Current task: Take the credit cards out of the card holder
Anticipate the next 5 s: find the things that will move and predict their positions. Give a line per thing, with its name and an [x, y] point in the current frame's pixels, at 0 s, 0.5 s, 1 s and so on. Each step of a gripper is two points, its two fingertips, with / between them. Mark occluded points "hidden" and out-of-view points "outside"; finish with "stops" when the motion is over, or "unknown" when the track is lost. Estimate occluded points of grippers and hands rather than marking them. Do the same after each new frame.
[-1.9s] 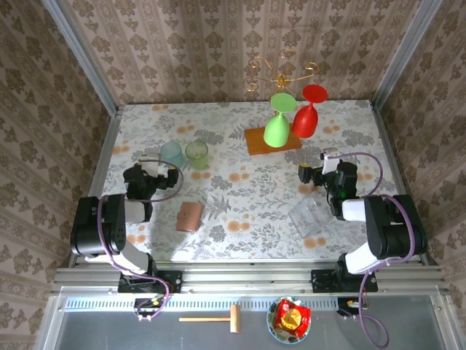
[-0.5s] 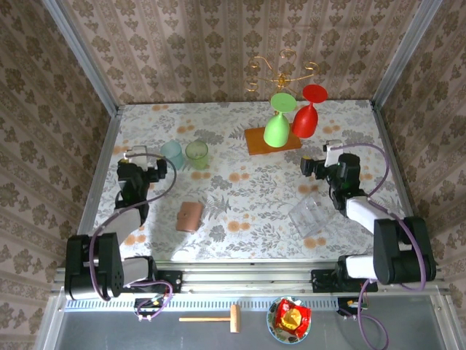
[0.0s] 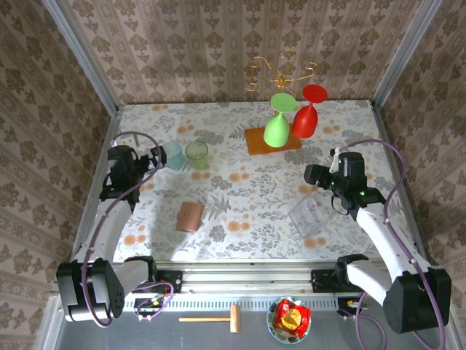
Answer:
clear plastic tray: [309, 215] [309, 215] [309, 215] [309, 215] [309, 214] [308, 212] [300, 208] [261, 195] [242, 192] [234, 182] [236, 181]
robot's left gripper: [134, 157]/[158, 149] [142, 154]/[166, 149] [144, 160]/[169, 155] [145, 161]/[169, 157] stops
robot's right gripper: [308, 169]/[328, 173] [313, 199]/[327, 209] [323, 220]/[329, 229] [321, 222]/[324, 229] [318, 222]/[321, 227] [319, 223]/[320, 226] [313, 213]/[313, 213] [278, 193]/[278, 193] [257, 185]/[257, 185] [248, 174]/[248, 174] [249, 171]/[249, 171]

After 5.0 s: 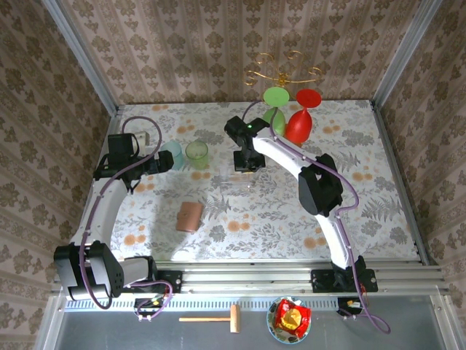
pink leather card holder: [189, 217] [189, 217] [189, 217] [189, 217] [189, 217] [189, 217] [189, 217] [189, 217] [196, 223] [196, 233] [192, 241]
robot's left gripper: [144, 163]/[168, 159] [144, 163]/[168, 159] [144, 163]/[169, 159] [144, 164]/[168, 159] [144, 164]/[169, 159] [166, 183]/[190, 180] [174, 204]/[197, 201] [183, 207]/[204, 203] [201, 206]/[223, 206] [212, 218]/[234, 220] [200, 233]/[224, 232]
robot's right gripper: [249, 171]/[249, 171] [254, 169]/[255, 169] [253, 170]/[256, 169] [254, 170]/[256, 170] [249, 179]/[252, 179] [241, 198]/[246, 198] [236, 203]/[241, 203] [237, 203]/[243, 204] [241, 204]/[246, 204] [248, 201]/[254, 202] [248, 201]/[254, 202]

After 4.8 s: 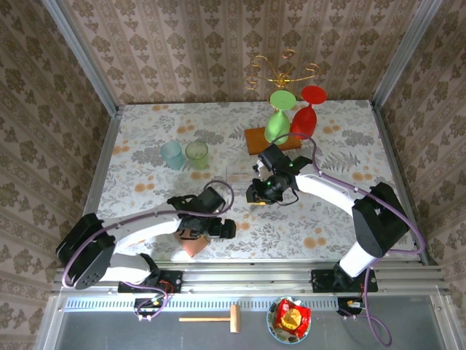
pink leather card holder: [192, 241] [192, 241] [192, 241] [192, 242] [205, 232] [219, 223] [223, 221] stops
robot's left gripper: [207, 232]/[230, 233] [184, 232]/[211, 227] [175, 244]/[199, 232] [179, 244]/[201, 232] [190, 232]/[211, 225] [220, 218]/[242, 218] [219, 215]/[240, 215] [197, 218]/[213, 212] [182, 215]/[195, 206] stops
robot's right gripper: [249, 201]/[254, 202] [248, 201]/[254, 202] [248, 201]/[254, 202] [248, 202]/[254, 203] [250, 201]/[256, 202] [265, 204]/[271, 205] [266, 208]/[272, 210] [239, 213]/[245, 214] [222, 217]/[227, 216] stops

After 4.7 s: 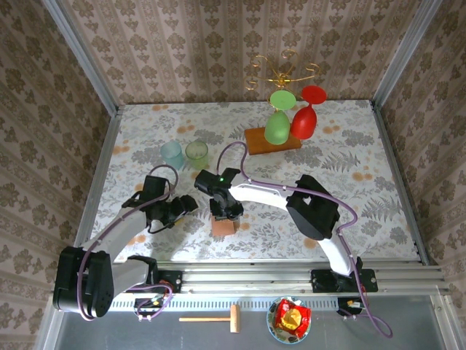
pink leather card holder: [223, 221] [226, 221] [229, 220] [231, 220] [230, 218] [229, 217] [226, 216] [218, 214] [216, 214] [228, 214] [236, 215]
red credit card: hidden hidden hidden hidden hidden hidden hidden hidden [213, 211] [225, 214] [232, 216]
robot's left gripper: [183, 217]/[195, 207] [188, 216]/[200, 207] [193, 216]/[206, 208] [197, 215]/[211, 207] [200, 212]/[214, 204] [199, 207]/[212, 200] [191, 203]/[204, 194] [190, 204]/[203, 196] [190, 205]/[203, 197] [202, 205]/[213, 199] [215, 202]/[224, 199]
robot's right gripper: [222, 218]/[229, 218] [226, 218]/[228, 218] [235, 217]/[240, 218] [242, 216]/[248, 217] [248, 217]/[249, 217] [248, 210]/[248, 210] [232, 207]/[232, 207] [227, 207]/[227, 207] [223, 203]/[223, 203] [234, 205]/[235, 205] [263, 210]/[264, 210]

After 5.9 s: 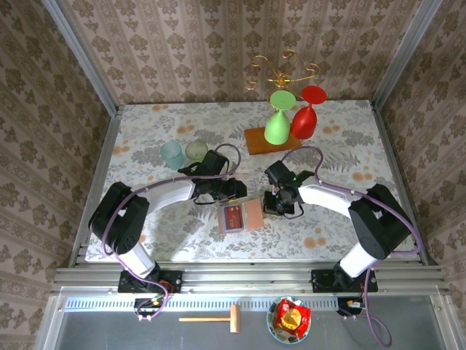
robot's left gripper: [240, 197]/[246, 195] [246, 208]/[251, 206] [247, 209]/[253, 207] [247, 208]/[252, 207] [245, 208]/[251, 206] [233, 210]/[239, 208] [225, 216]/[232, 215] [223, 216]/[228, 215] [223, 216]/[228, 215] [217, 218]/[223, 216] [218, 218]/[224, 217]
robot's right gripper: [268, 212]/[268, 212] [269, 214]/[269, 214] [272, 209]/[279, 210] [253, 205]/[256, 206] [258, 212]/[261, 213] [257, 216]/[259, 217] [258, 219]/[260, 220] [248, 213]/[250, 214] [241, 216]/[243, 217] stops

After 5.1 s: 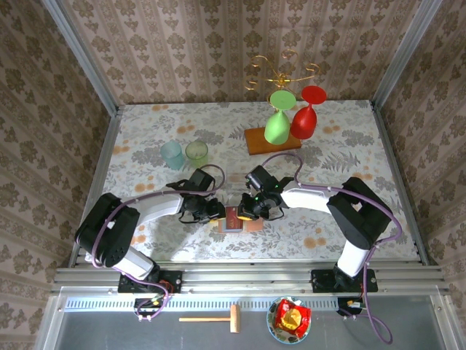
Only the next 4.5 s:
robot's left gripper: [218, 218]/[223, 217] [218, 218]/[223, 217] [218, 217]/[223, 215] [226, 217]/[228, 216] stops

